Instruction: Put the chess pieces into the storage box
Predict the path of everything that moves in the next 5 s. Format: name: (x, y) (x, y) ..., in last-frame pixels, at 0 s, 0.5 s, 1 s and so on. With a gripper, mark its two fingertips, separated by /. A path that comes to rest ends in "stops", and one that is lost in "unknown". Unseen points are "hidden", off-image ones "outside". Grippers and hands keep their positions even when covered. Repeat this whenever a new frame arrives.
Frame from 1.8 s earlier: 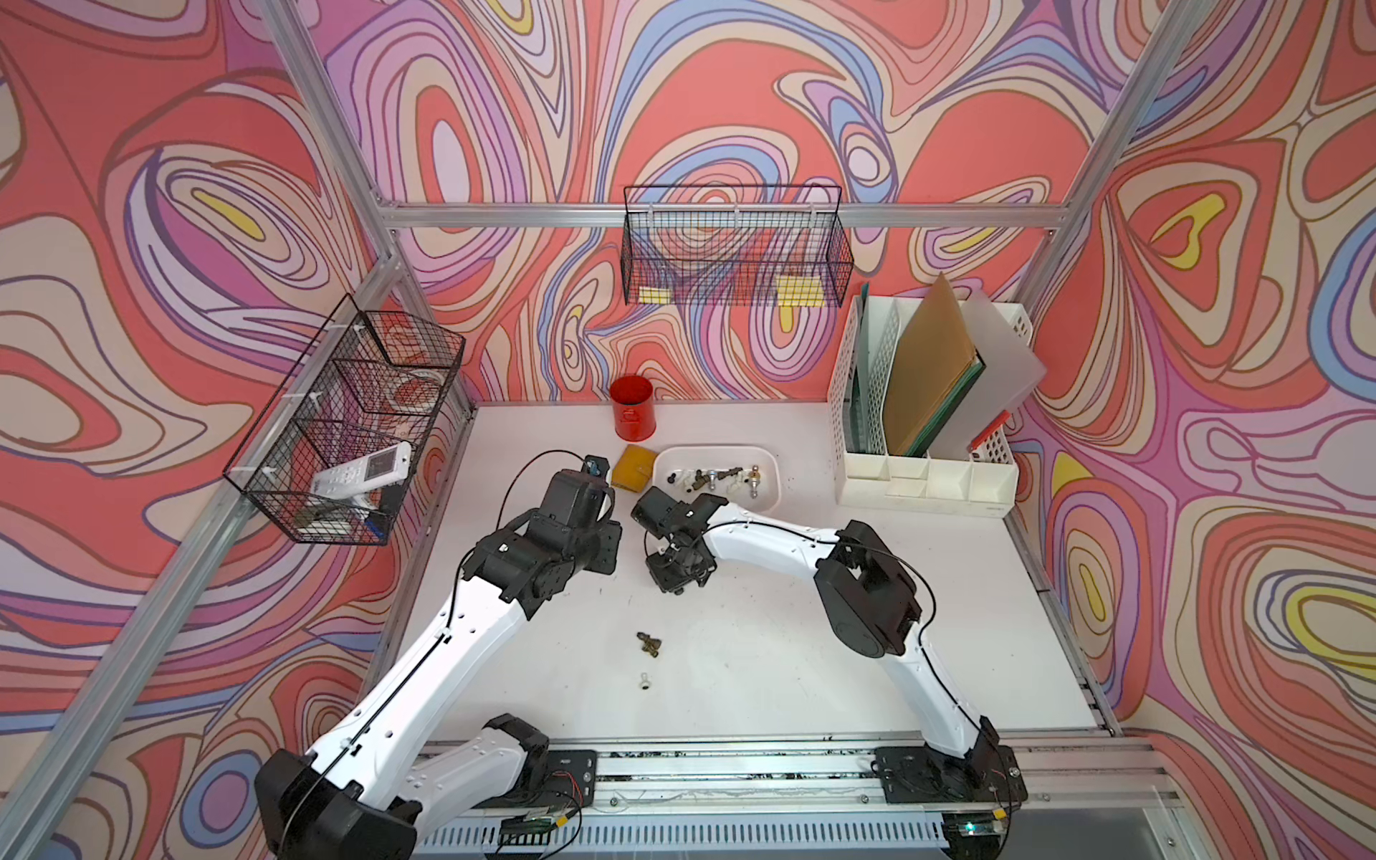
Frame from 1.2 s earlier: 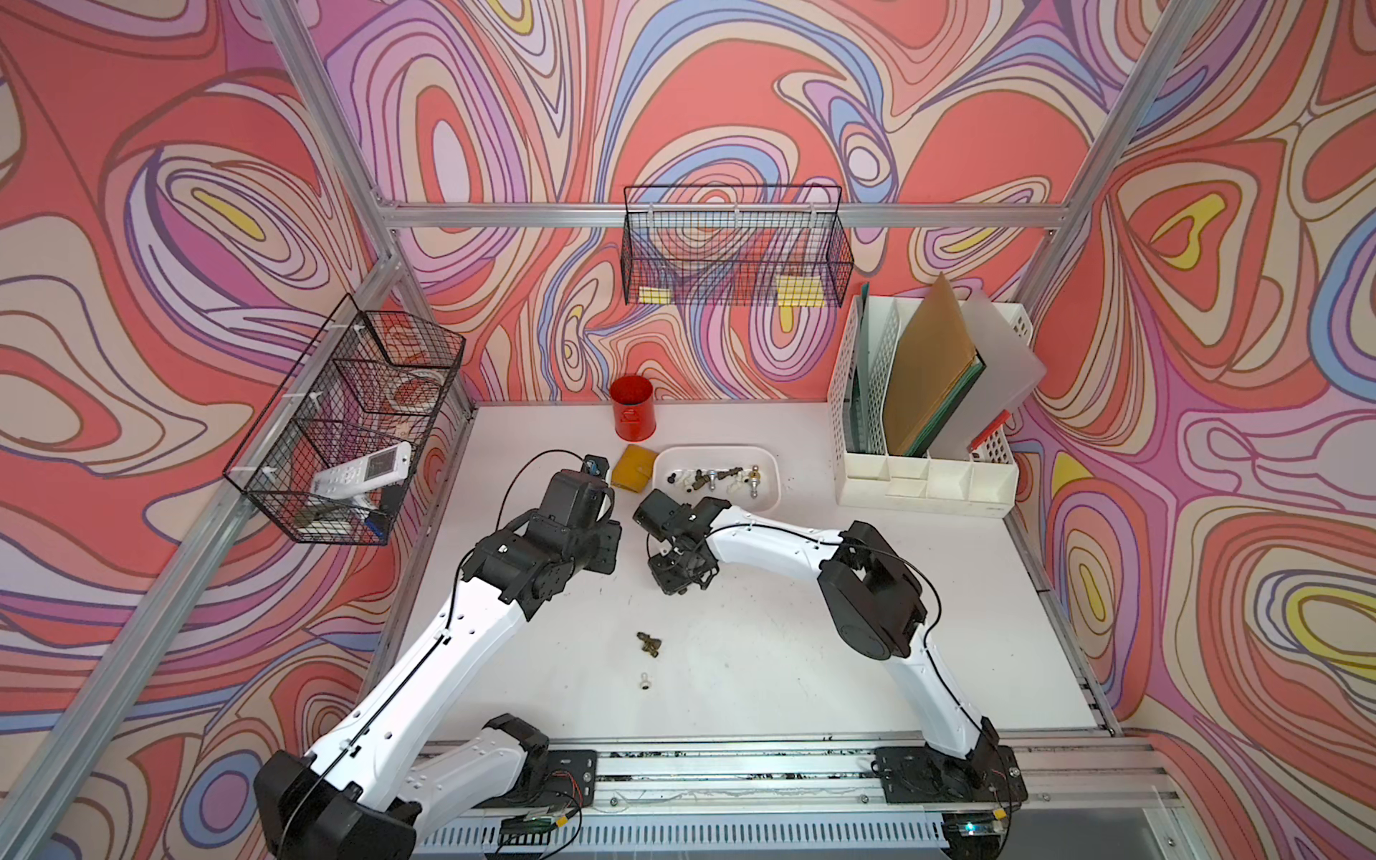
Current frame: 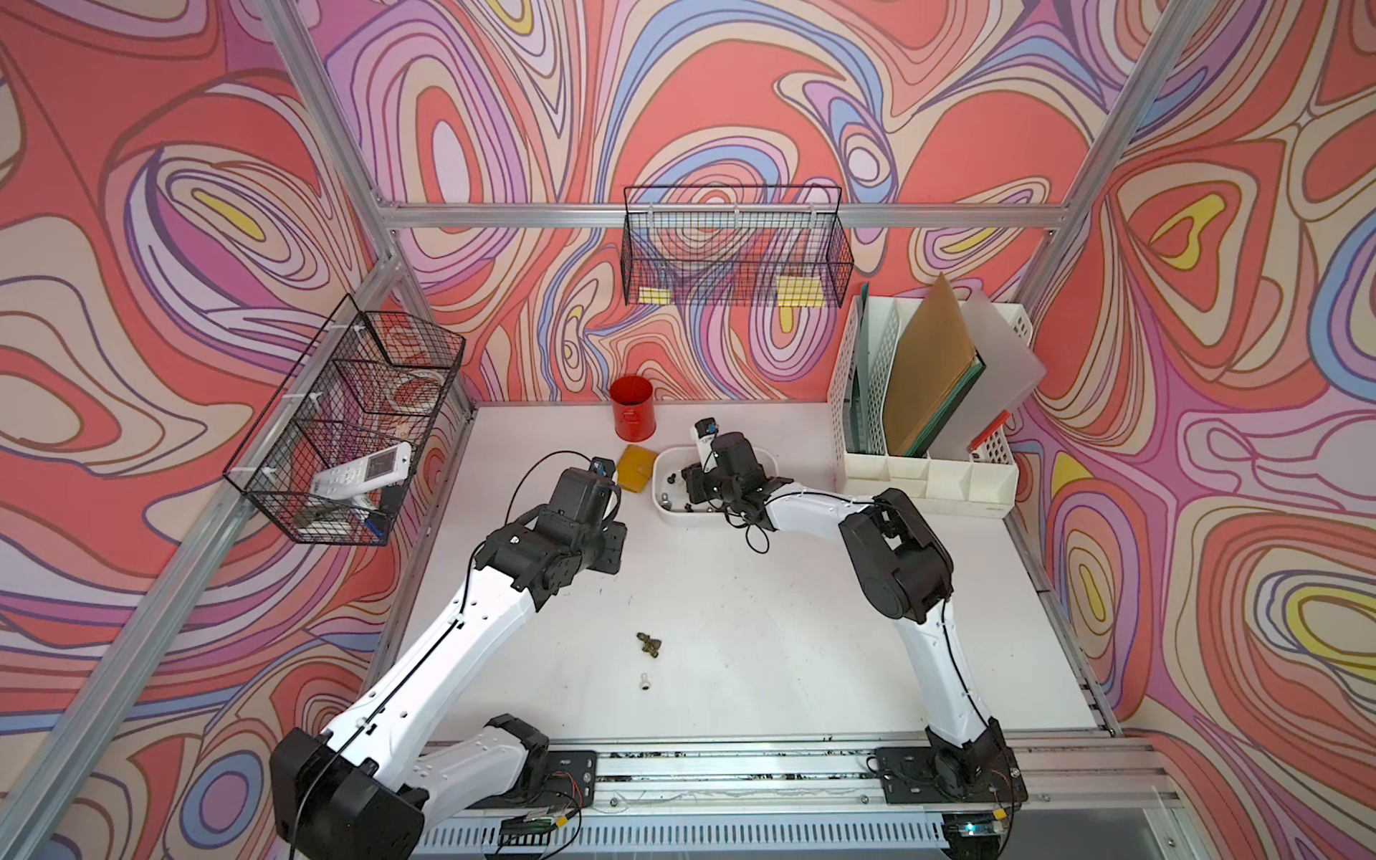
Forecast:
dark chess piece: (654, 647) (654, 647) (654, 647) hidden hidden (673, 692) (685, 678) (701, 659) (716, 641) stops
robot's left gripper: (593, 532)/(617, 537) (614, 580)/(636, 582) (633, 644)/(654, 642) (644, 646)/(660, 645) (649, 640)/(665, 639) (650, 638)/(663, 638) (647, 625)/(664, 626) (649, 622)/(657, 623) (704, 483)/(712, 485) (724, 470)/(731, 472) (717, 456)/(734, 460)
robot's right gripper: (683, 471)/(688, 470) (682, 463)/(692, 460) (686, 464)/(696, 460) (695, 462)/(705, 458) (697, 466)/(708, 462) (697, 467)/(708, 463) (697, 468)/(708, 464) (699, 470)/(710, 467) (721, 460)/(733, 457) (749, 481)/(762, 478) (743, 508)/(755, 503)

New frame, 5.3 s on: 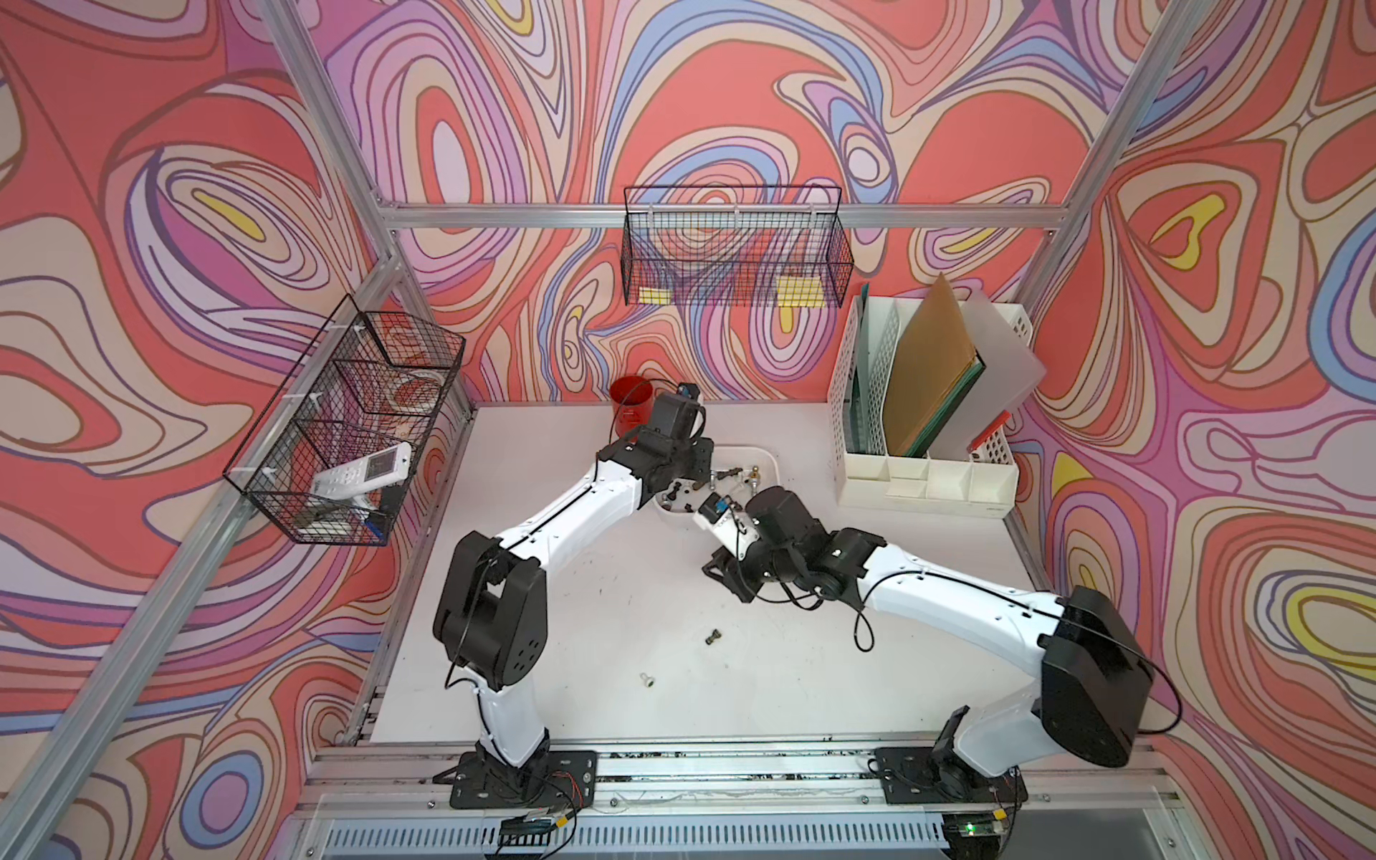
dark chess piece: (712, 636) hidden hidden hidden hidden hidden hidden (701, 477) stops
robot's left gripper: (692, 451)/(710, 454) (653, 501)/(673, 504) (646, 501)/(667, 505) (644, 504)/(665, 508) (639, 507)/(661, 511) (625, 554)/(646, 555) (620, 629)/(642, 626) (624, 667)/(646, 663) (630, 679)/(652, 676) (631, 688)/(651, 686) (634, 688)/(644, 688)
robot's right gripper: (705, 571)/(714, 559) (701, 638)/(705, 621) (710, 649)/(713, 631) (714, 646)/(715, 636) (708, 637)/(709, 633) (712, 481)/(714, 479) (695, 463)/(705, 458) (715, 445)/(725, 440) (722, 458)/(734, 453) stops

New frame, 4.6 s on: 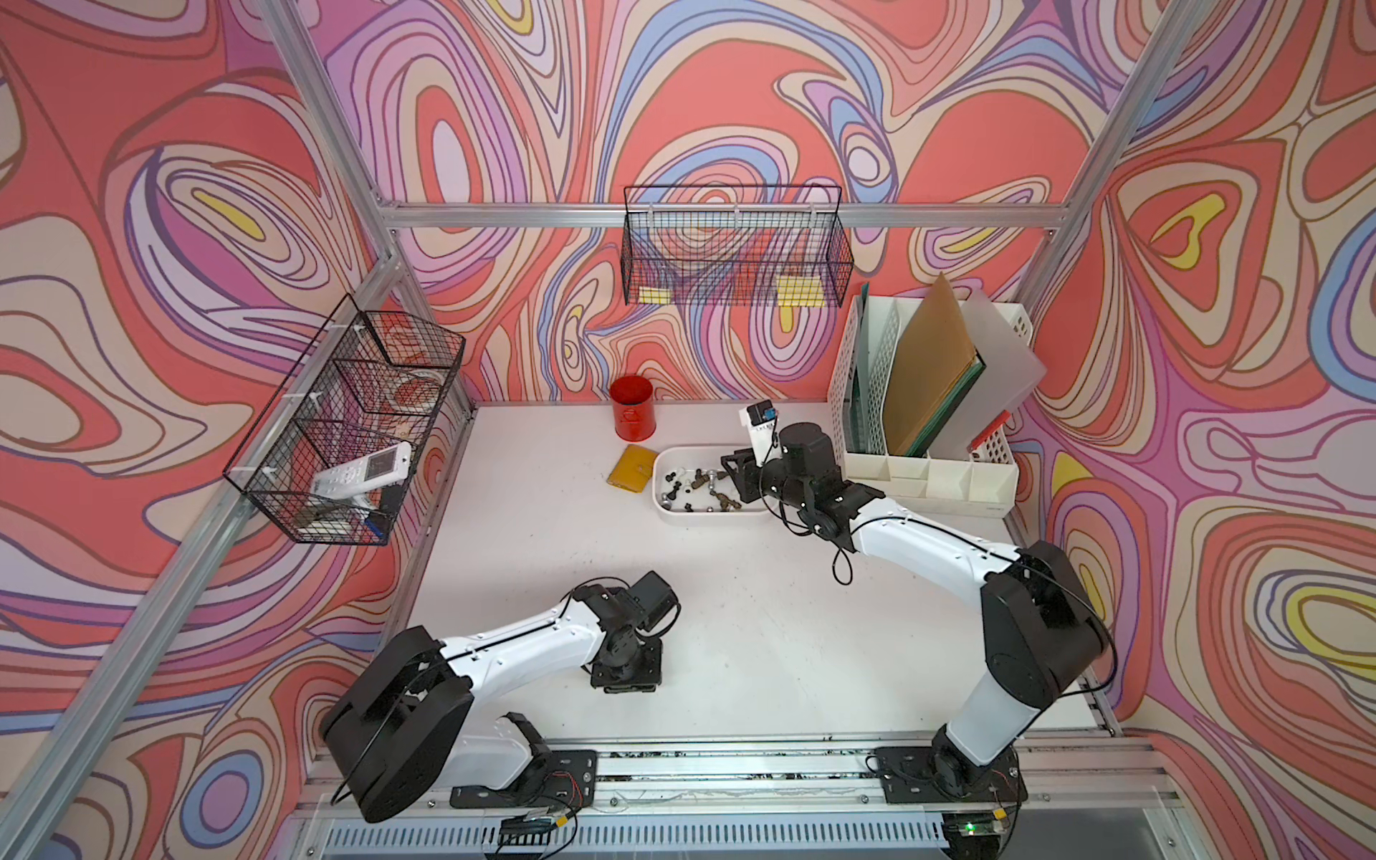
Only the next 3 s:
robot's left gripper: (632, 688)/(650, 686) (635, 688)/(644, 688) (664, 614)/(672, 615) (737, 478)/(744, 480) (732, 466)/(748, 472) (672, 471)/(693, 477) (542, 541)/(563, 541)
robot's right gripper: (723, 460)/(734, 455) (723, 460)/(734, 455) (732, 452)/(744, 448) (780, 446)/(793, 443) (806, 446)/(819, 443) (838, 449)/(854, 450) (890, 522)/(912, 525)

